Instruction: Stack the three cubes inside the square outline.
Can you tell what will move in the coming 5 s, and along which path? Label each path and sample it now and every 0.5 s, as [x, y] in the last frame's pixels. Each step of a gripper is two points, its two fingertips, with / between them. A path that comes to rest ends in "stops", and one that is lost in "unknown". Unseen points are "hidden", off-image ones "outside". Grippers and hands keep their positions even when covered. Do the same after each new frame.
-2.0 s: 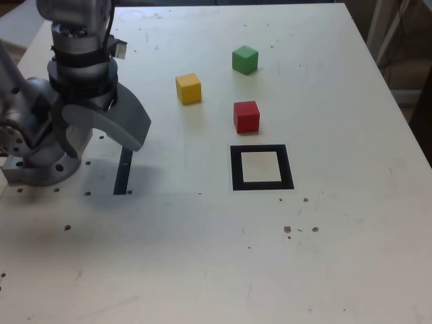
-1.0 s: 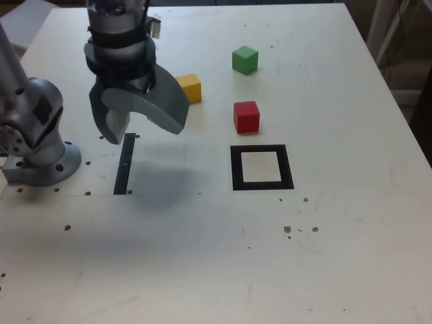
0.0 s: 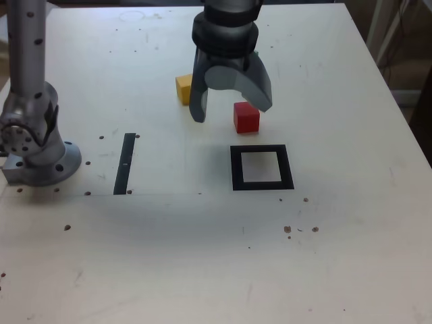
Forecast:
red cube: [246, 117] [246, 117] [246, 117] [246, 117] [244, 117] [241, 115] [244, 115] [247, 129] [251, 149] [255, 159] [257, 158]
gripper: [263, 122]/[205, 113] [261, 119]/[209, 110] [267, 133]/[223, 126] [268, 131]/[227, 125] [258, 132]/[229, 128] [251, 128]/[231, 126] [251, 125]/[231, 121] [253, 139]/[235, 136] [255, 158]/[238, 154] [262, 167]/[245, 164] [271, 164]/[248, 161]

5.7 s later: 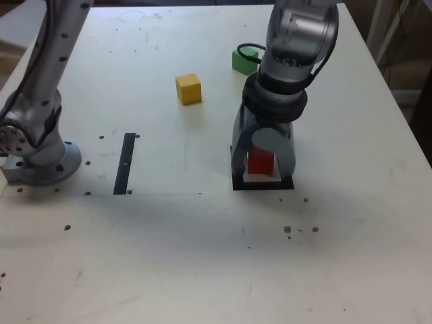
yellow cube: [188, 88] [188, 88] [188, 88] [188, 88] [188, 88] [188, 88] [188, 89] [188, 89] [187, 88] [194, 81] [207, 91]
gripper: [289, 178]/[245, 169] [291, 163]/[234, 153] [292, 143]/[232, 134] [249, 105]/[194, 98] [209, 83]/[159, 78] [208, 89]/[162, 85] [207, 99]/[167, 96] [198, 101]/[176, 100] [191, 98]/[177, 98] [197, 91]/[184, 90] [215, 104]/[200, 102]

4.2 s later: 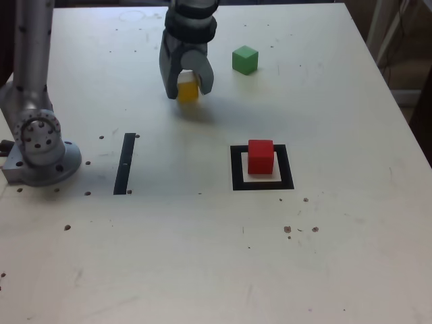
yellow cube: [186, 87] [199, 78] [213, 100] [230, 115] [247, 130] [255, 134] [258, 136] [260, 138] stops
gripper: [190, 96]/[177, 96] [205, 88]/[190, 87] [218, 111]/[203, 108] [244, 126]/[228, 123] [253, 140]/[236, 137] [262, 144]/[245, 141] [269, 148]/[246, 144] [298, 155]/[247, 145] [297, 133]/[236, 125] [278, 108]/[219, 100] [274, 56]/[220, 54]

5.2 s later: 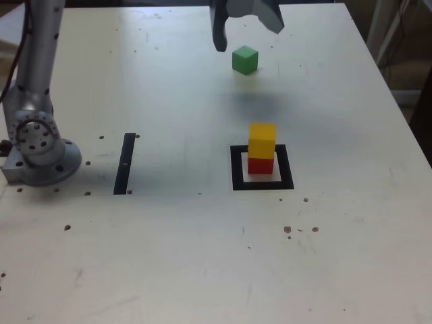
green cube: [245, 60] [245, 60] [245, 60] [245, 60] [245, 60] [249, 56] [257, 48] [258, 49] [251, 79] [260, 108] [260, 114]
gripper: [277, 46]/[226, 44] [277, 37]/[233, 38] [265, 58]/[227, 60] [264, 63]/[231, 67] [255, 71]/[238, 74] [252, 71]/[242, 73] [261, 58]/[250, 59] [265, 61]/[250, 59] [259, 96]/[242, 94] [266, 123]/[248, 121] [269, 133]/[252, 130]

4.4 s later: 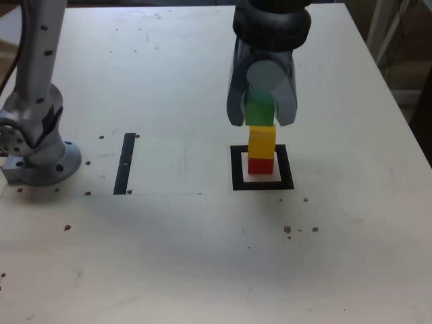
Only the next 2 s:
green cube: [260, 107] [260, 113] [260, 119] stops
gripper: [266, 123]/[249, 120] [269, 133]/[252, 130] [282, 137]/[249, 131] [307, 137]/[245, 126] [298, 92]/[227, 89]

